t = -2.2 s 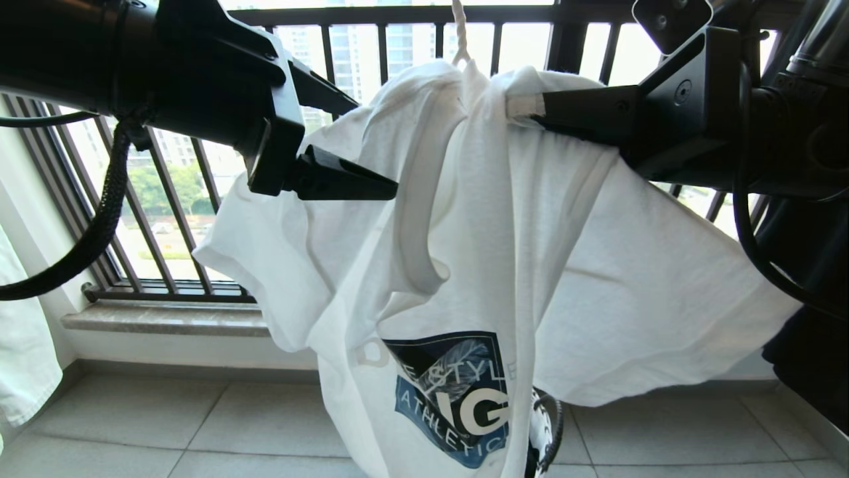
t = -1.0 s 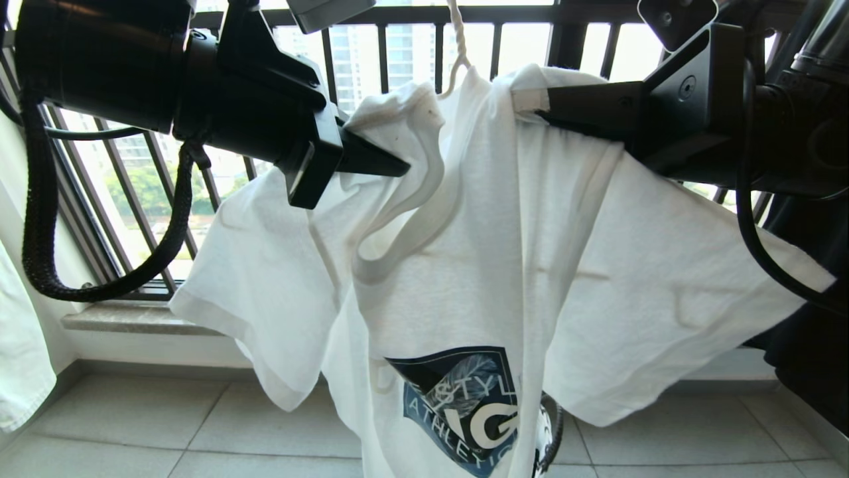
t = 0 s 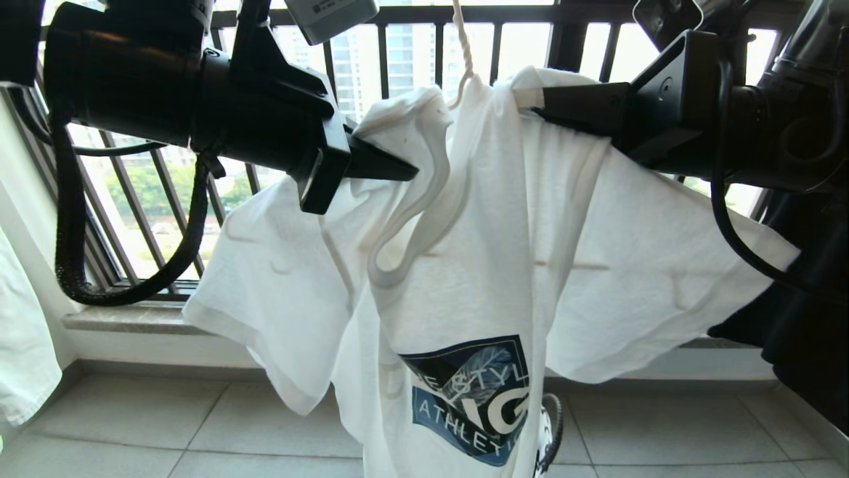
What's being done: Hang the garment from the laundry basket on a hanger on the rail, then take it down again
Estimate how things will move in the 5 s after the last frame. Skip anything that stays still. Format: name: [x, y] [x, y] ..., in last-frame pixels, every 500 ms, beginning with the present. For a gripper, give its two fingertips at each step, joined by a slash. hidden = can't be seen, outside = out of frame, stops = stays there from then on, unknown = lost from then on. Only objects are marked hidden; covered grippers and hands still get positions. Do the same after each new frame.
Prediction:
white printed T-shirt: [475, 281] [471, 271] [467, 261] [463, 249] [456, 235] [439, 226] [404, 226] [342, 222] [255, 229] [201, 241] [171, 248]
thin white wire hanger: [470, 159] [468, 141] [466, 123] [460, 105] [440, 88] [416, 74] [383, 65] [325, 55] [245, 54] [177, 62] [122, 74]
robot's left gripper: [421, 159]/[425, 166] [426, 129]/[431, 136] [422, 100]/[428, 106] [405, 93]/[411, 99] [385, 82]/[391, 87] [369, 77]/[375, 82] [347, 73]/[352, 77] [286, 71]/[292, 74] [209, 60]/[216, 61] [138, 54]/[145, 54] [84, 76]/[91, 74]
robot's right gripper: [505, 111]/[504, 115] [503, 73]/[497, 91] [512, 57]/[497, 108] [538, 48]/[520, 108] [565, 35]/[545, 100] [612, 3]/[581, 77] [643, 5]/[625, 61] [647, 92]/[647, 93] [634, 131]/[634, 132] [611, 159]/[612, 159] [617, 170]/[617, 170]

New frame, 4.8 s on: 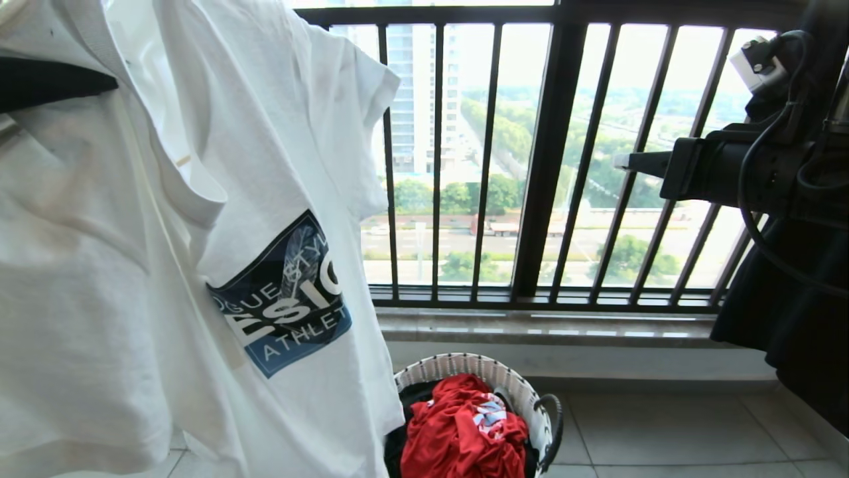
white printed T-shirt: [179, 246] [158, 253] [146, 259] [133, 267] [128, 285] [134, 307] [140, 313] [146, 318] [146, 336] [146, 345] [146, 352]
thin white wire hanger: [139, 69] [97, 81] [60, 100] [32, 124] [17, 154] [20, 183] [20, 194] [20, 205] [14, 229] [13, 242] [13, 252]
robot's left gripper: [106, 75]/[113, 74] [66, 89]/[73, 87] [18, 104]/[24, 101] outside outside outside outside outside outside outside outside
robot's right gripper: [617, 165]/[618, 165] [617, 170]/[618, 170] [623, 171]/[624, 170] [633, 165]/[634, 165] [640, 161]/[641, 161] [644, 162]/[645, 162] [668, 176]/[669, 176] [712, 164]/[713, 164] [748, 154]/[749, 154] [759, 149]/[760, 149] [768, 145]/[769, 145]

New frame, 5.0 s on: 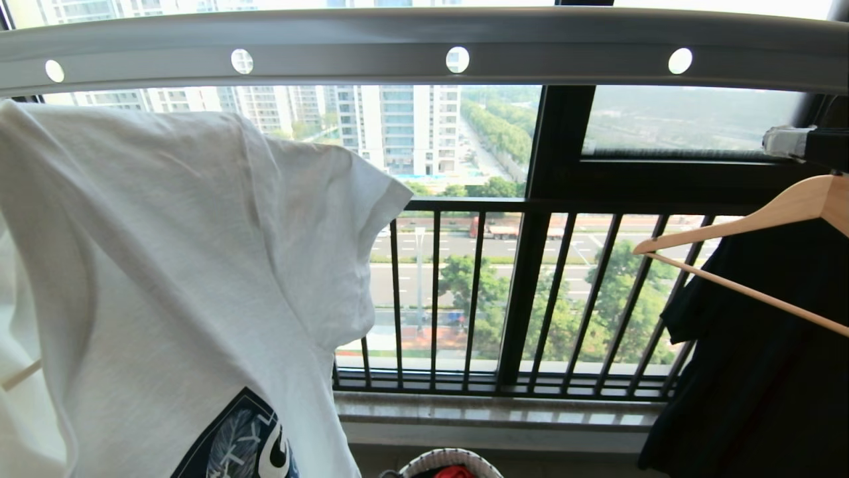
white printed T-shirt: [146, 352] [146, 356] [129, 364] [121, 358] [150, 344] [169, 339] [179, 334] [191, 338] [196, 335] [201, 334] [232, 339]
thin white wire hanger: [13, 252] [13, 257] [19, 264] [45, 237] [115, 205] [167, 195] [195, 190] [213, 196] [219, 196] [229, 202] [252, 207]
robot's left gripper: outside outside outside [5, 258]/[12, 259] [76, 225]/[84, 225] [139, 209]/[146, 209] [160, 200]/[167, 200] [185, 211]/[192, 211] [184, 200]/[192, 200] [207, 213]/[214, 214] [222, 213]/[229, 213]
robot's right gripper: [768, 145]/[769, 145] [795, 142]/[795, 141] [780, 140]/[781, 139] [770, 142]/[770, 142] [759, 146]/[760, 146] [752, 148]/[753, 148] [751, 149]/[752, 148] stops

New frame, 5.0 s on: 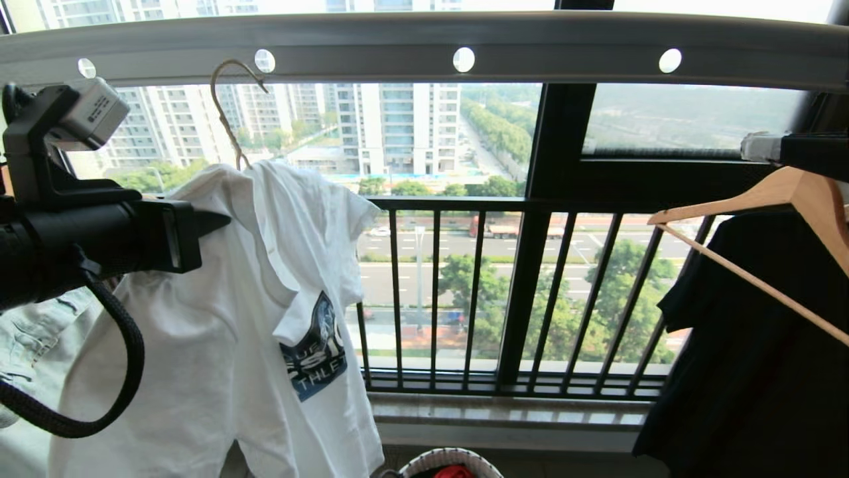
white printed T-shirt: [232, 339] [223, 322] [230, 321] [241, 333] [253, 341] [266, 345] [298, 345] [301, 343] [307, 341] [319, 339] [321, 337]
thin white wire hanger: [252, 207] [242, 185] [250, 183] [258, 199] [264, 209] [272, 212] [284, 212] [278, 217] [275, 222] stops
robot's left gripper: [222, 213]/[229, 213] [212, 192]/[220, 192] [221, 193]/[228, 194] [236, 210]/[243, 211] [226, 212]/[255, 214] [190, 218]/[251, 222] [103, 235]/[179, 235] [127, 339]/[129, 339] [168, 444]/[170, 446] [178, 475]/outside [177, 449]/[178, 452]
robot's right gripper: [746, 151]/[746, 150] [746, 150]/[746, 150] [745, 151]/[746, 151] [746, 151]/[746, 150] [746, 150]/[746, 150] [746, 150]/[746, 150] [745, 151]/[746, 150] [735, 156]/[736, 155] [718, 163]/[719, 163] [705, 170]/[706, 170] [600, 243]/[600, 242]

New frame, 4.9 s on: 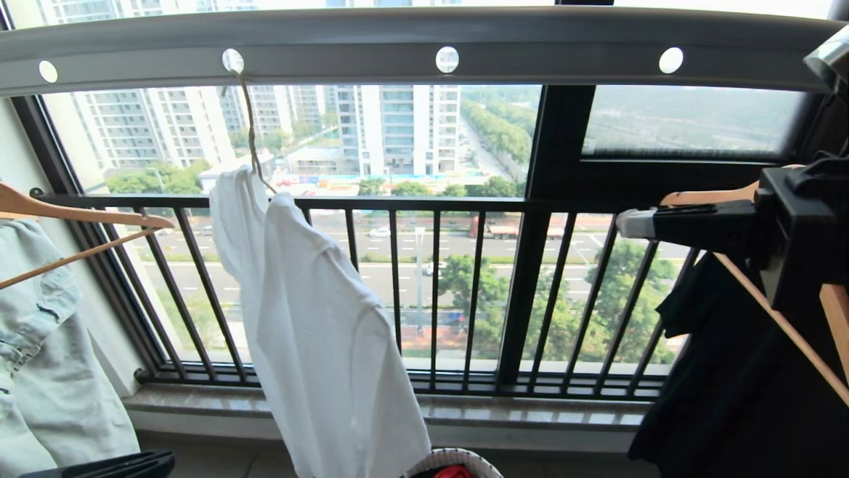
robot's left gripper: [177, 451]/[179, 454] [160, 432]/[162, 434] [141, 358]/[143, 360] [176, 220]/[179, 221] [209, 216]/[212, 217] [210, 217]/[213, 217] [207, 204]/[209, 204] [204, 200]/[207, 200] [200, 196]/[202, 197] stops
robot's right gripper: [623, 227]/[624, 226] [505, 272]/[506, 272] [464, 349]/[465, 348] [423, 401]/[456, 359] [352, 398]/[426, 353] [376, 419]/[438, 370] [393, 395]/[394, 393] [393, 388]/[394, 387] [422, 413]/[423, 412] [446, 437]/[447, 436] [444, 438]/[453, 426]

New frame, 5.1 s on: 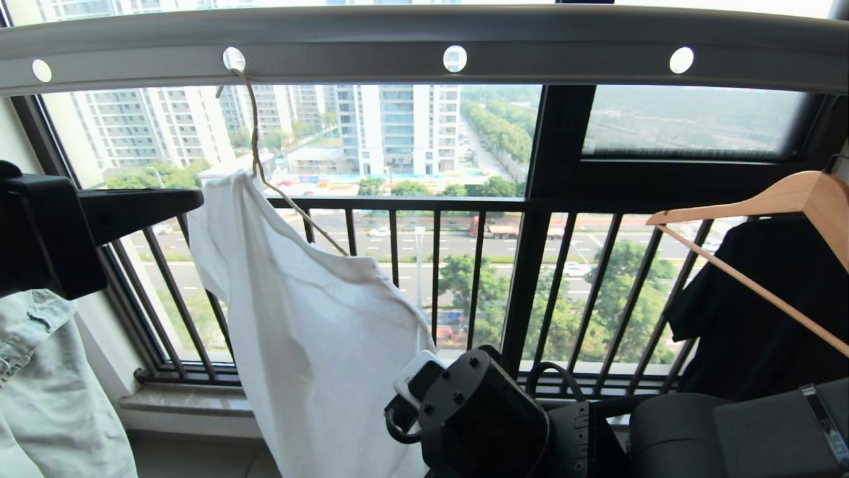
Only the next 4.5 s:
white printed T-shirt: [321, 343] [325, 343] [332, 343] [339, 343] [335, 345] [329, 345] [321, 344] [318, 342] stops
robot's left gripper: [199, 193]/[202, 193] [214, 201]/[217, 201] [219, 209]/[222, 209] [190, 246]/[193, 246] [169, 238]/[172, 238] [152, 226]/[156, 227] [140, 216]/[143, 217] [133, 212]/[136, 213] [123, 217]/[126, 217] [128, 224]/[132, 224]
robot's right gripper: [439, 442]/[459, 416] [451, 434]/[498, 373] [499, 363]/[532, 324] [479, 294]/[484, 289] [391, 313]/[442, 258] [322, 320]/[393, 246] [287, 341]/[362, 261] [311, 311]/[349, 272] [342, 282]/[346, 278] [350, 281]/[354, 277]

